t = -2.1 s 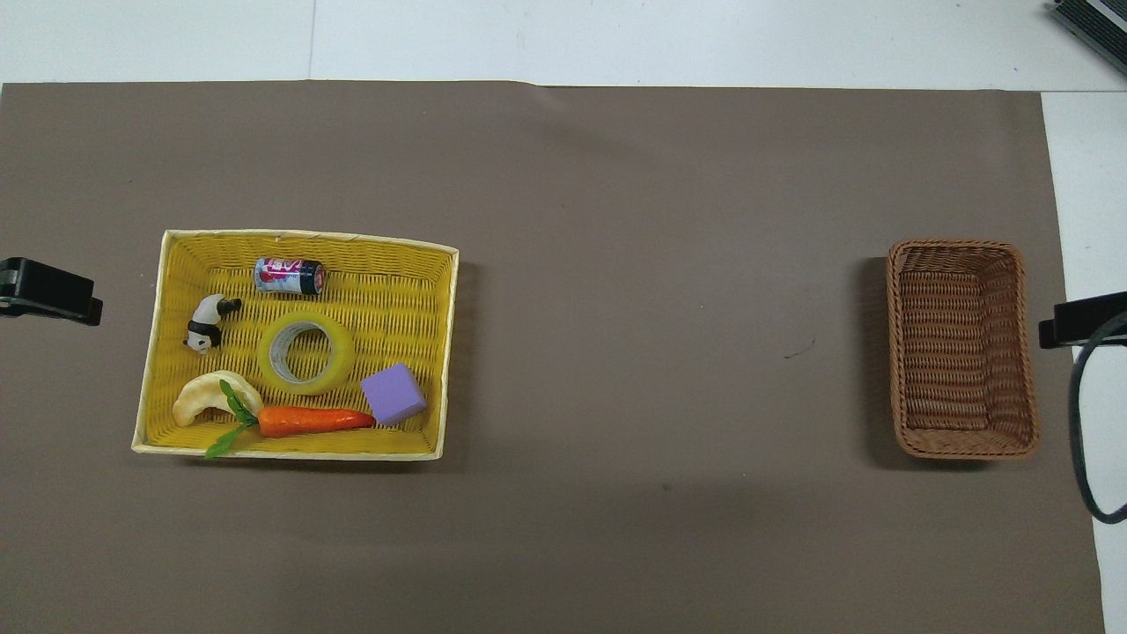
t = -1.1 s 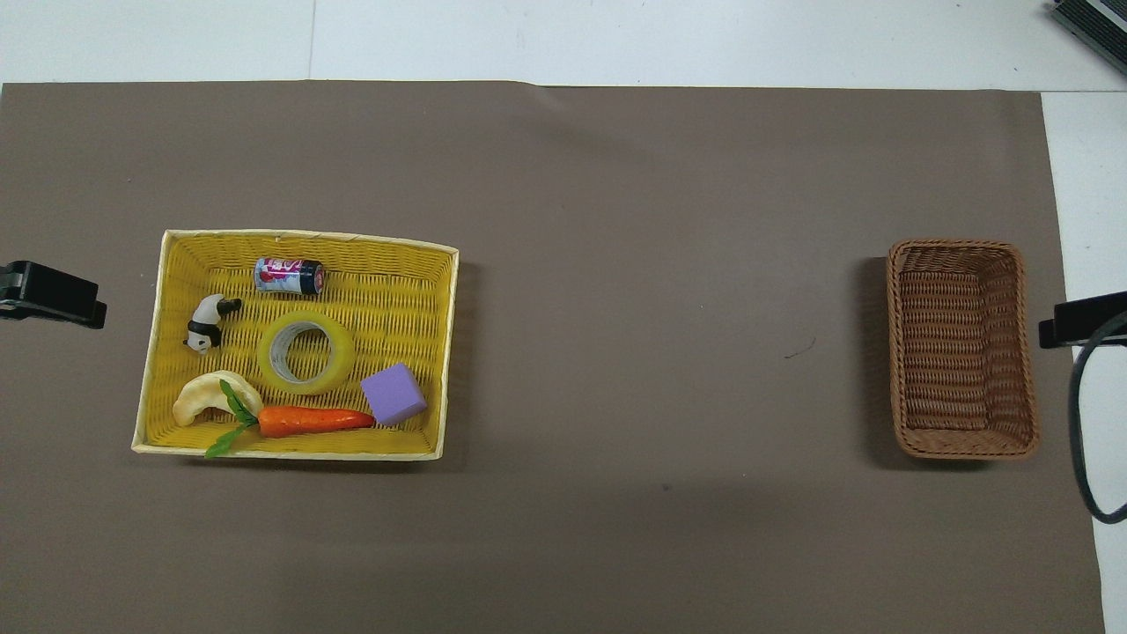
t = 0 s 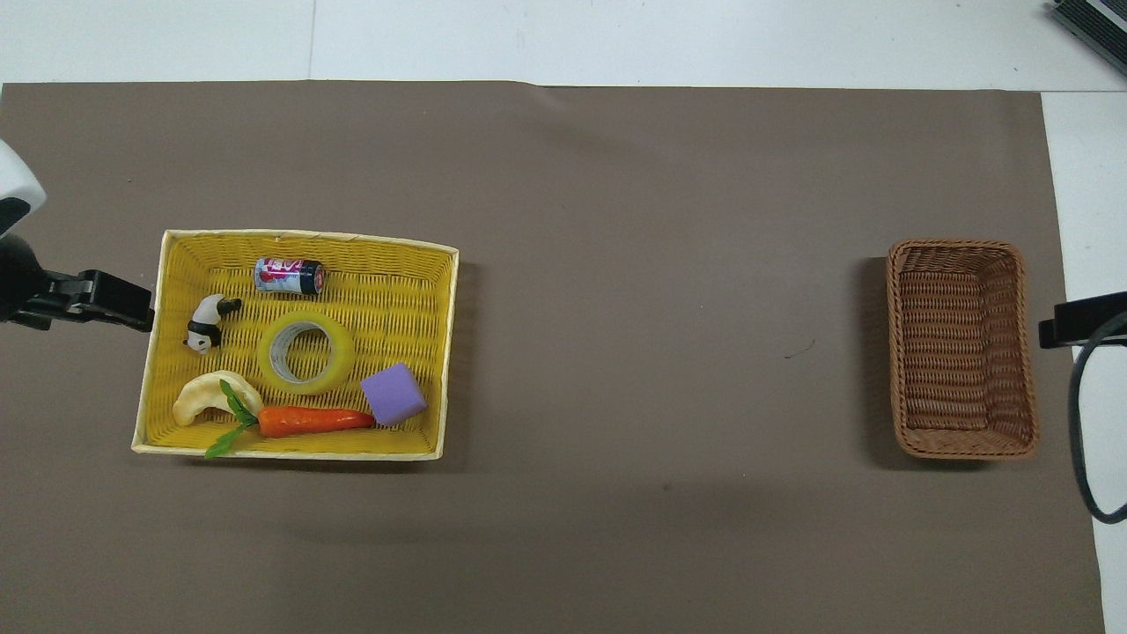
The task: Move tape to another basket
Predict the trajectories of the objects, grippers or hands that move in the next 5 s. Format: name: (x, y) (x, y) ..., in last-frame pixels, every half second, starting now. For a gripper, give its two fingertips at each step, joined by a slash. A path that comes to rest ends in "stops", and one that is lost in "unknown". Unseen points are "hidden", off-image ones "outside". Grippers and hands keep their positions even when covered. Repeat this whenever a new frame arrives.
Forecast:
yellow tape roll: (305, 352) (305, 352) (305, 352) (305, 352) (305, 352) (305, 352) (301, 348) (285, 332) (261, 313) (241, 304) (285, 299)
robot's left gripper: (140, 318)/(42, 317) (188, 316)/(102, 315) (227, 324)/(149, 323) (271, 322)/(202, 321) (288, 336)/(223, 335) (295, 352)/(232, 351) (282, 356)/(260, 355) (264, 334)/(248, 335) (235, 317)/(217, 318) (205, 311)/(185, 313) (270, 308)/(250, 312)

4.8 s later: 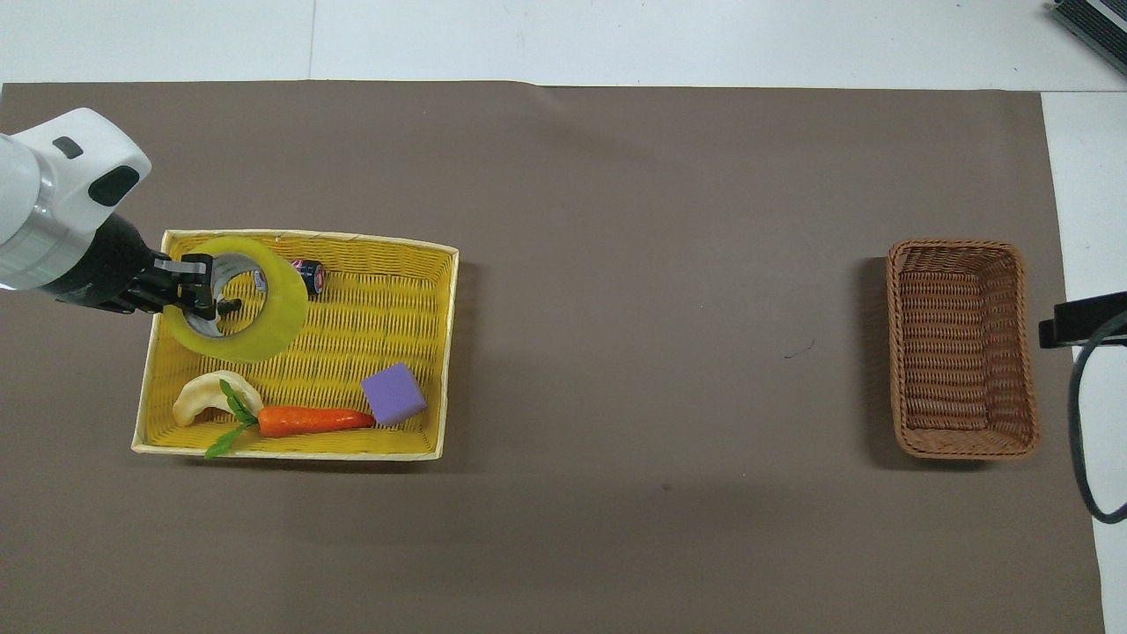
yellow tape roll: (236, 299) (355, 298) (485, 317) (561, 341) (677, 403) (699, 393) (707, 382) (730, 381) (821, 363) (923, 333) (945, 328)
robot's left gripper: (225, 308)/(205, 310) (353, 310)/(333, 316) (485, 336)/(466, 342) (582, 382)/(562, 387) (643, 408)/(623, 413) (668, 398)/(648, 403) (691, 382)/(632, 400) (656, 354)/(573, 388) (474, 274)/(405, 323) (340, 241)/(266, 278) (231, 259)/(143, 270)
robot's right gripper: outside/(1057, 332) (1098, 347)/(993, 344) (918, 344)/(835, 341) (796, 356)/(730, 344) (737, 369)/(677, 359) (724, 379)/(688, 374) (722, 385)/(722, 385) (749, 383)/(749, 383) (896, 351)/(896, 351) (950, 333)/(950, 333) (968, 338)/(968, 338)

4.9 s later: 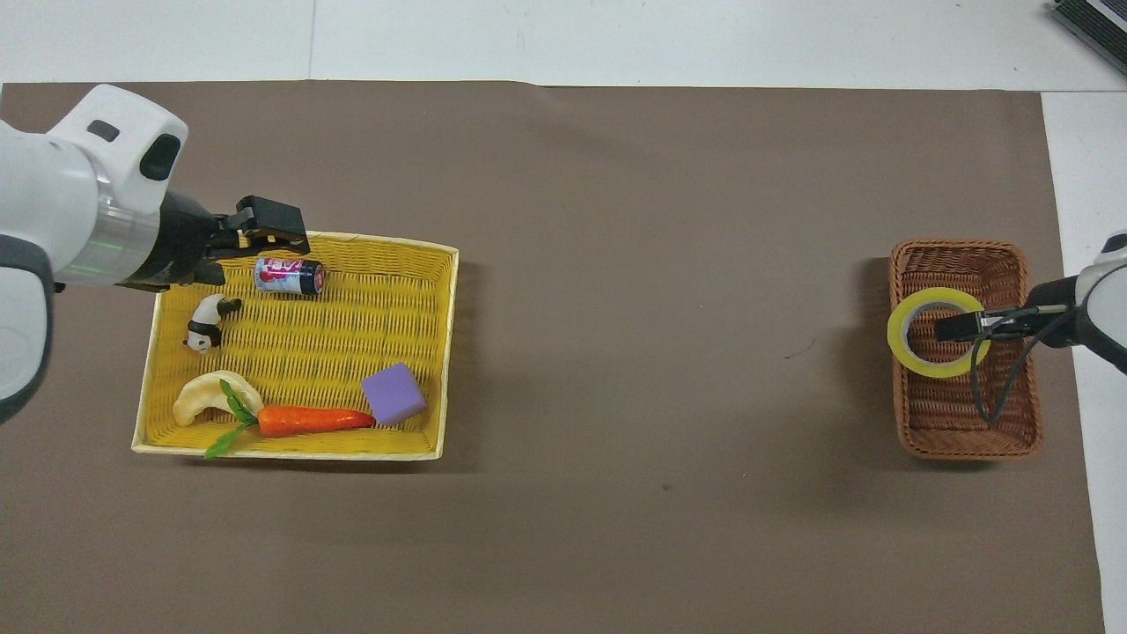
yellow tape roll: (939, 333) (962, 313) (975, 317) (974, 341) stops
brown wicker basket: (963, 349) (976, 351) (981, 352) stops
robot's left gripper: (248, 247)/(164, 266) (172, 301)/(79, 292) (141, 321)/(42, 312) (120, 323)/(19, 315) (117, 313)/(16, 304) (98, 312)/outside stops
robot's right gripper: (962, 336)/(962, 336) (974, 315)/(974, 315) (987, 330)/(987, 330) (985, 352)/(978, 353) (1037, 314)/(994, 321) (1072, 262)/(1003, 256) (1037, 291)/(961, 266) (1016, 315)/(931, 283) (1112, 347)/(1010, 319) outside/(1035, 326) outside/(1052, 330)

